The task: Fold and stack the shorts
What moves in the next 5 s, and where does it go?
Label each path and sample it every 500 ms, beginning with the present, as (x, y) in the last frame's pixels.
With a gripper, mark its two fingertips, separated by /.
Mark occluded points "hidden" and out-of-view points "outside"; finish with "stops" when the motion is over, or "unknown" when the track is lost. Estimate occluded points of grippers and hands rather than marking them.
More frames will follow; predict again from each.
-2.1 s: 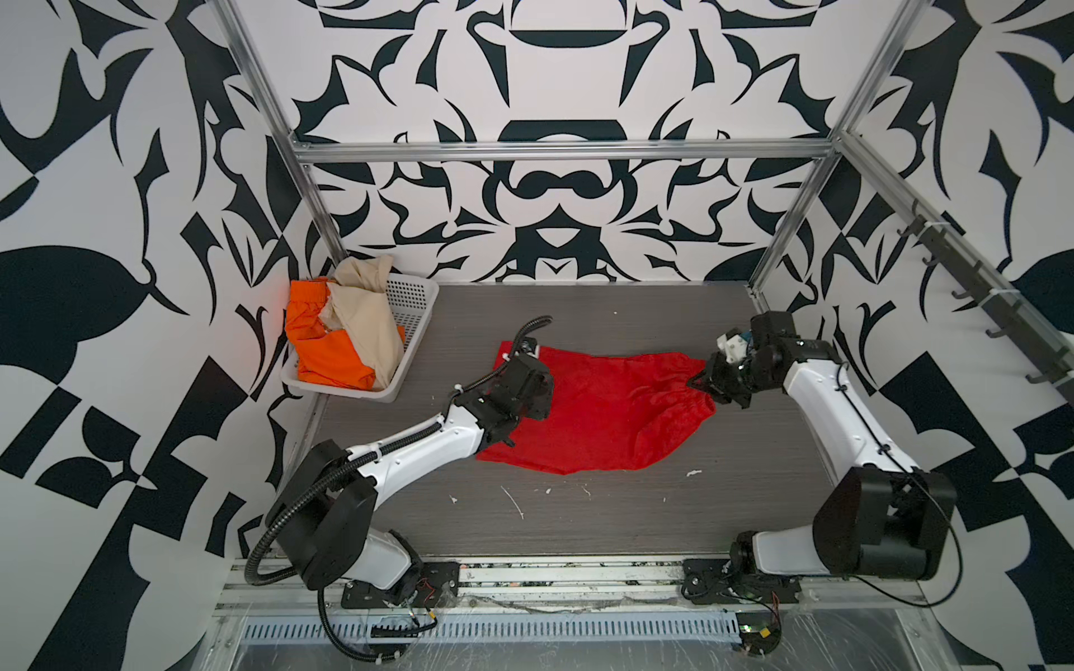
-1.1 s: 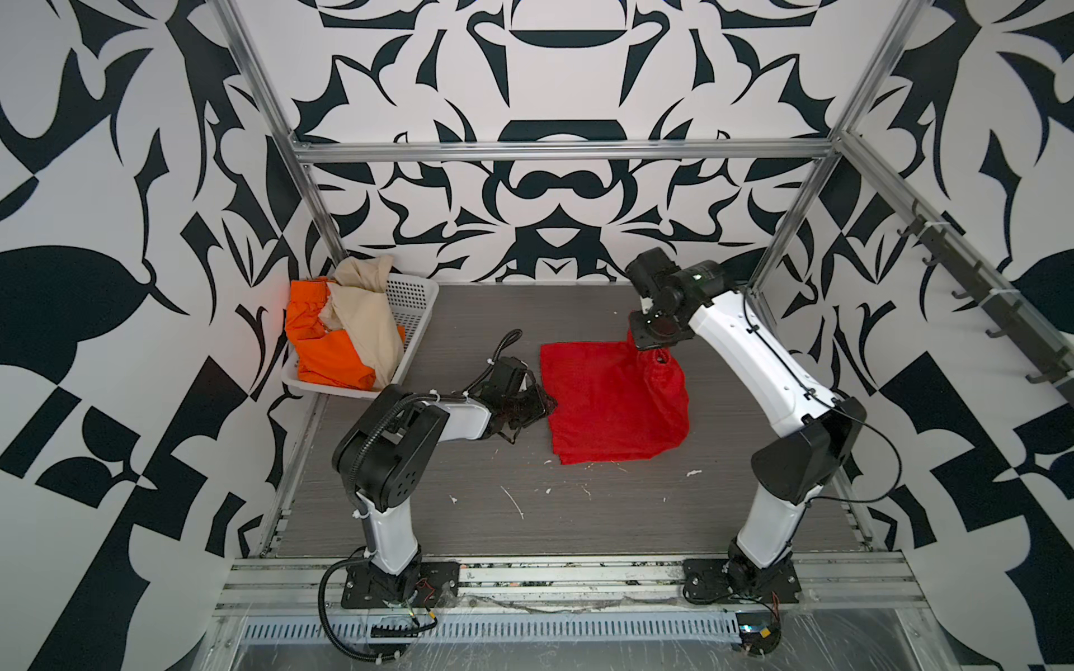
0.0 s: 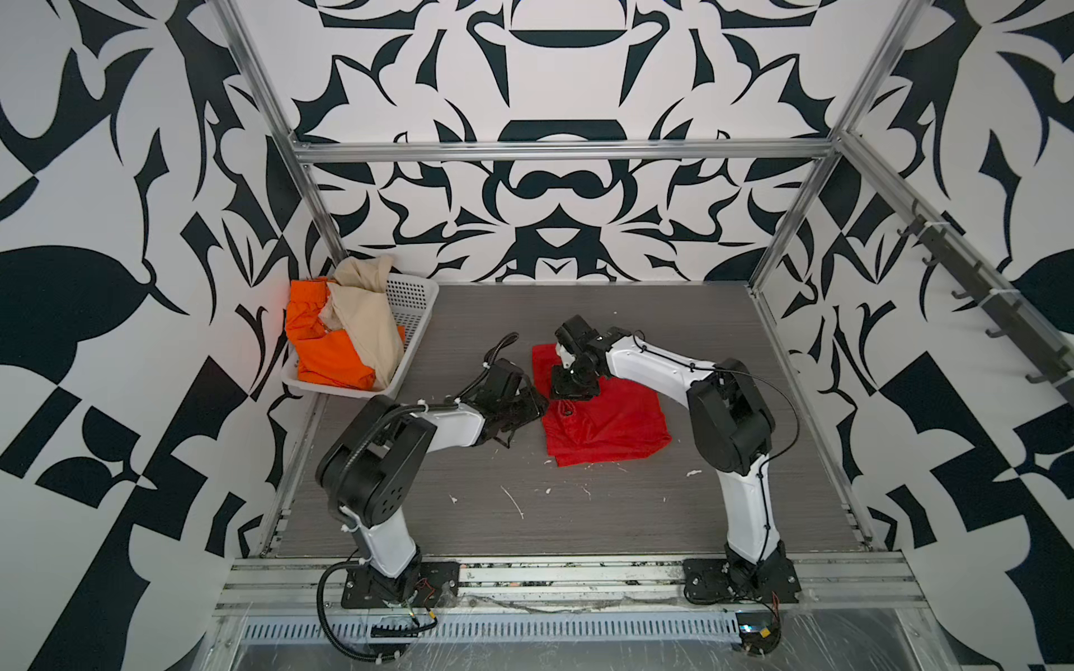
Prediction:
red shorts: (601, 406) (600, 405) (607, 397) (653, 361) (709, 333) stops
beige drawstring shorts: (364, 317) (364, 317) (364, 317) (364, 317) (364, 317) (364, 317) (364, 317) (365, 317) (369, 316) (374, 283) (404, 241)
robot's left gripper: (532, 411)/(549, 403) (486, 415)/(507, 405) (478, 421)/(499, 411) (477, 421)/(499, 411) (489, 401)/(511, 393) (491, 387)/(514, 380) (397, 340)/(431, 325) (341, 335)/(377, 313) (377, 305)/(380, 303) (376, 233)/(377, 233) (414, 182)/(417, 182)
robot's right gripper: (547, 396)/(562, 396) (541, 360)/(571, 360) (546, 416)/(565, 412) (619, 370)/(632, 368) (665, 337)/(677, 337) (664, 325)/(687, 326) (608, 350)/(633, 345) (566, 387)/(590, 380) stops

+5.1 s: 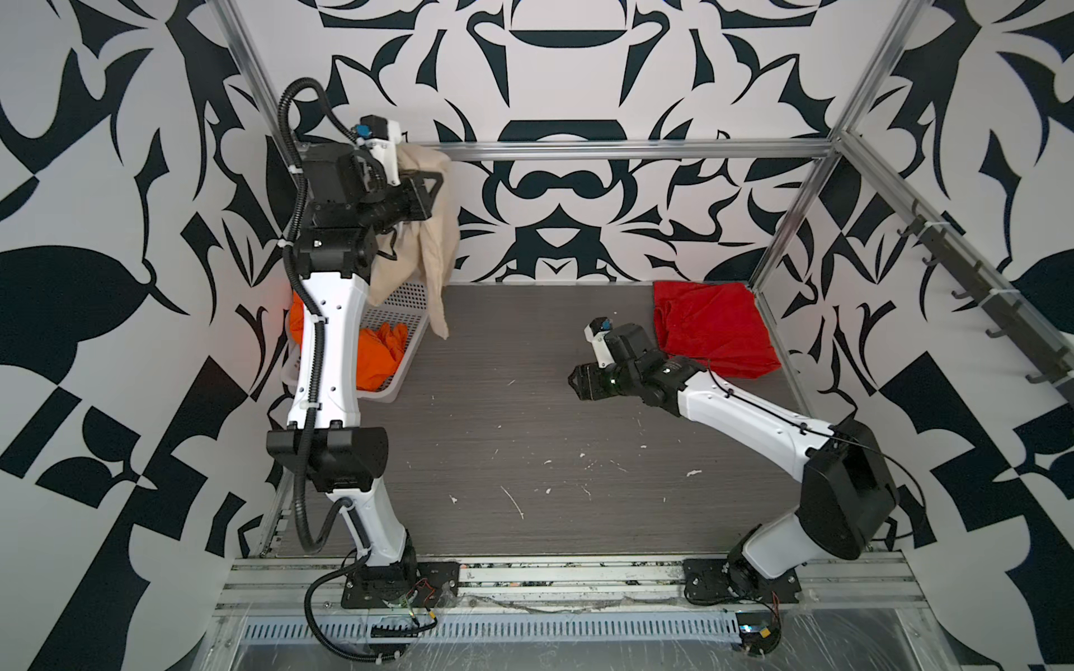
beige drawstring shorts: (411, 233) (544, 329) (537, 388) (537, 408) (542, 405) (504, 355) (500, 347) (535, 381) (548, 397) (541, 396) (535, 397)
robot's left gripper: (438, 177)/(441, 177) (479, 265)/(498, 266) (433, 391)/(466, 376) (440, 395)/(464, 374) (454, 370)/(470, 349) (463, 276)/(464, 275) (532, 267)/(534, 268) (541, 412)/(564, 437) (476, 424)/(507, 415) stops
robot's right gripper: (569, 378)/(594, 374) (615, 343)/(642, 344) (595, 412)/(623, 399) (534, 446)/(560, 426) (546, 428)/(573, 412) (582, 389)/(609, 385) (611, 351)/(636, 355) (643, 387)/(670, 395) (623, 411)/(648, 421) (614, 430)/(635, 437) (618, 439)/(633, 443)

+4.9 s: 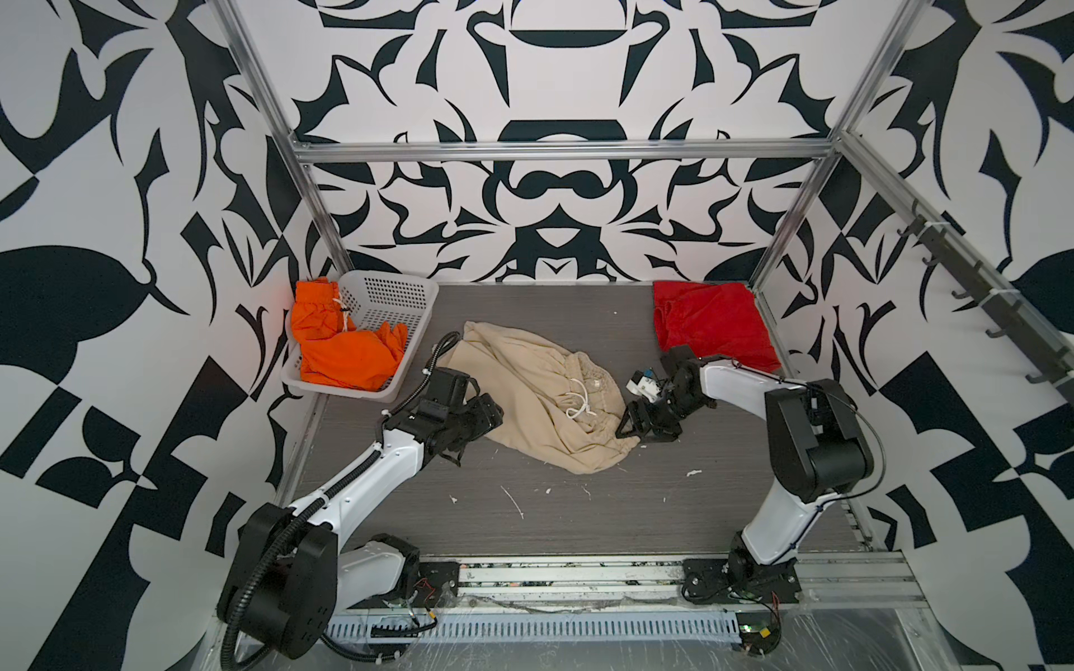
robot's left gripper: (477, 429)/(503, 412) (527, 401)/(554, 401) (609, 430)/(630, 458) (604, 446)/(609, 454) (608, 447)/(609, 448) (613, 450)/(614, 453) (598, 439)/(612, 459) (465, 403)/(491, 391) (447, 408)/(473, 392) (450, 398)/(479, 385) (466, 415)/(489, 400)
robot's right gripper: (615, 436)/(636, 440) (617, 418)/(617, 418) (632, 413)/(642, 419) (638, 416)/(655, 429) (617, 421)/(635, 442) (604, 431)/(619, 448) (612, 439)/(614, 440) (639, 446)/(639, 446) (638, 435)/(638, 436) (640, 427)/(640, 427) (639, 427)/(640, 427)

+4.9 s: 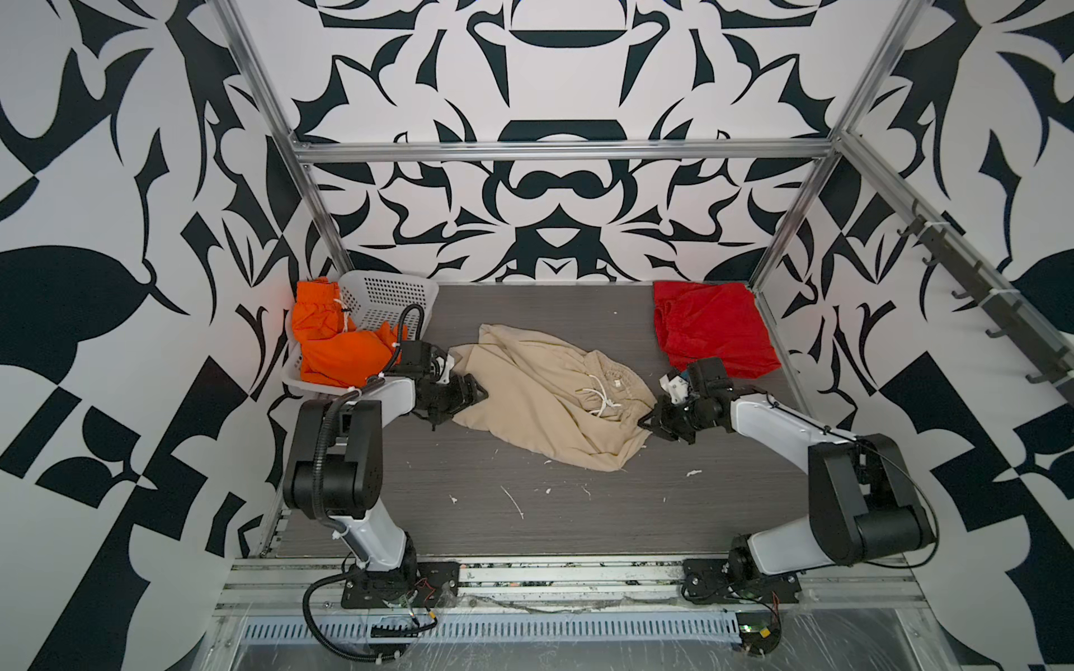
beige drawstring shorts: (554, 398) (554, 398) (554, 384) (559, 337) (574, 364) (534, 281) (530, 297) (539, 351) (548, 404) (549, 409) (560, 420)
robot's left gripper: (464, 409)/(487, 395) (471, 420)/(484, 410) (452, 381)/(452, 381) (381, 328)/(382, 327) (358, 304)/(359, 304) (372, 209)/(373, 209) (392, 342)/(393, 342) (405, 421)/(412, 418) (408, 414)/(429, 399) (461, 433)/(479, 420) (454, 423)/(472, 407)
robot's right gripper: (640, 427)/(640, 427) (639, 427)/(639, 427) (646, 383)/(646, 383) (684, 303)/(684, 303) (713, 258)/(713, 258) (635, 191)/(636, 191) (638, 303)/(638, 304) (643, 430)/(644, 431) (656, 405)/(674, 412) (624, 454)/(640, 459) (646, 440)/(665, 445)

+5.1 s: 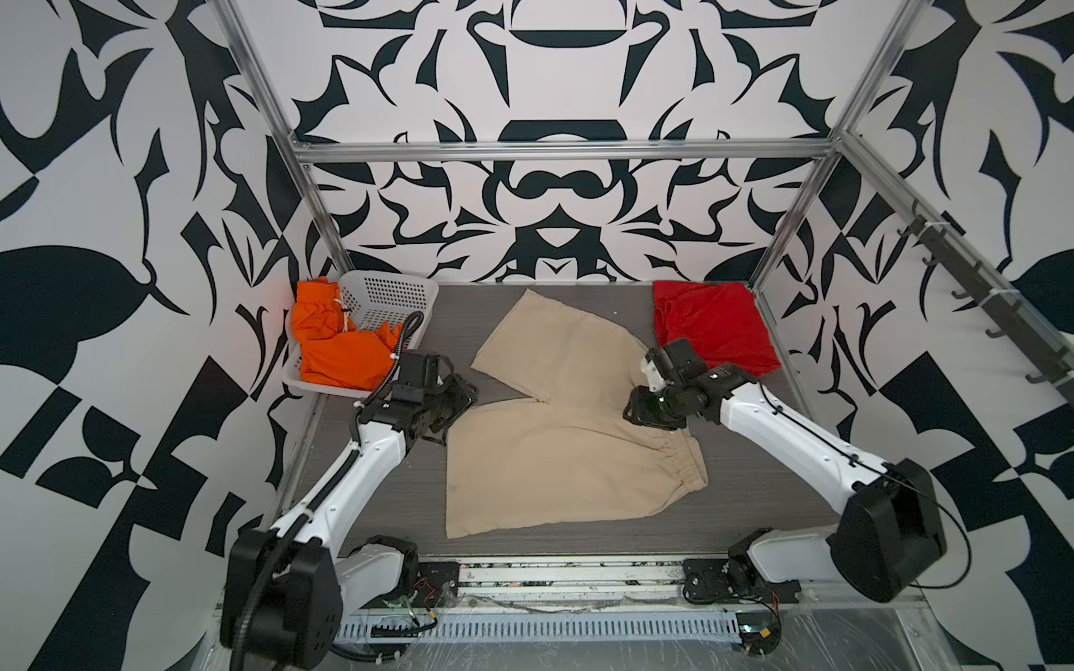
robot's left gripper: (463, 404)/(478, 391) (496, 403)/(512, 392) (476, 391)/(492, 378) (468, 388)/(486, 374) (453, 419)/(469, 400) (447, 399)/(465, 379) (501, 358)/(522, 346) (482, 367)/(504, 354) (522, 341)/(551, 338) (508, 423)/(536, 417) (493, 423)/(519, 411)
robot's right gripper: (621, 415)/(639, 418) (585, 437)/(601, 439) (595, 448)/(611, 449) (578, 412)/(594, 413) (571, 428)/(587, 428) (577, 410)/(594, 411) (597, 371)/(613, 374) (624, 372)/(639, 377) (658, 352)/(673, 359) (666, 447)/(682, 463) (661, 465)/(683, 479)

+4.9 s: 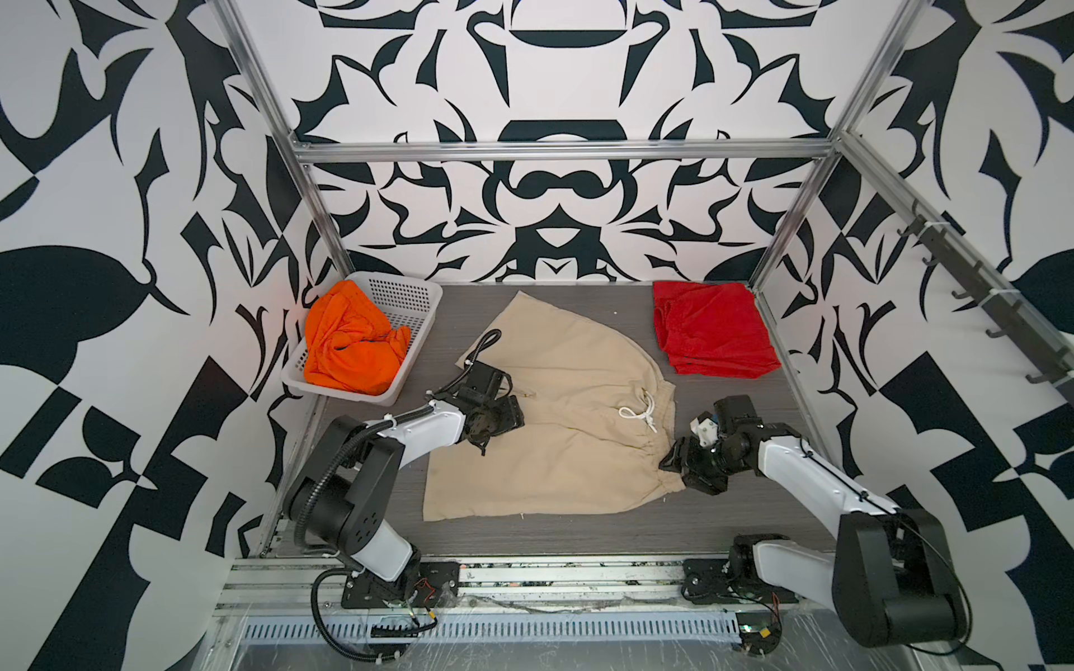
beige drawstring shorts: (554, 416) (554, 406) (554, 404) (551, 402) (548, 400) (547, 399) (547, 399) (540, 412) (544, 394) (550, 382) (555, 374)
robot's left gripper: (496, 427)/(522, 416) (495, 402)/(518, 390) (495, 400)/(519, 388) (484, 407)/(511, 394) (428, 463)/(447, 435) (420, 496)/(431, 473) (421, 478)/(423, 473) (410, 474)/(411, 473) (380, 409)/(381, 408) (416, 305)/(417, 305) (454, 262)/(455, 262)
robot's right gripper: (659, 465)/(679, 479) (658, 454)/(683, 468) (647, 467)/(666, 482) (654, 461)/(654, 461) (650, 453)/(650, 454) (650, 454)/(650, 454) (650, 454)/(651, 454) (640, 474)/(641, 474) (651, 469)/(651, 469) (652, 438)/(652, 438) (651, 430)/(652, 430)

